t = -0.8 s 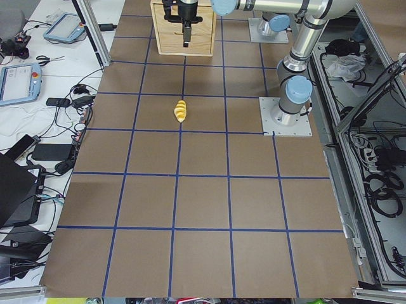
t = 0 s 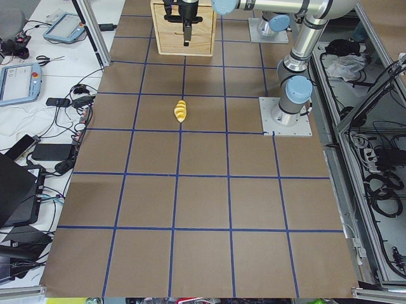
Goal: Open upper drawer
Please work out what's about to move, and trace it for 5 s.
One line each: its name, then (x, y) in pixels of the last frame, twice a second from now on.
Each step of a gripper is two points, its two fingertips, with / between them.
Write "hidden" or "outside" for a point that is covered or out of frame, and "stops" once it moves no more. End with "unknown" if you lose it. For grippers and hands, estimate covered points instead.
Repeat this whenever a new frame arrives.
wooden upper drawer with black handle: (183, 16) (183, 16) (183, 16) (183, 16) (183, 16) (183, 16) (183, 16) (183, 22) (182, 28) (182, 31) (181, 35)
robot gripper: (186, 46)/(187, 40) (186, 45)/(187, 40) (186, 43)/(186, 38) (184, 40)/(184, 36) (183, 37)/(182, 34) (181, 38)/(180, 35) (179, 39)/(178, 36) (176, 45)/(176, 43) (174, 53)/(174, 51) (178, 55)/(178, 52) (183, 57)/(183, 53)

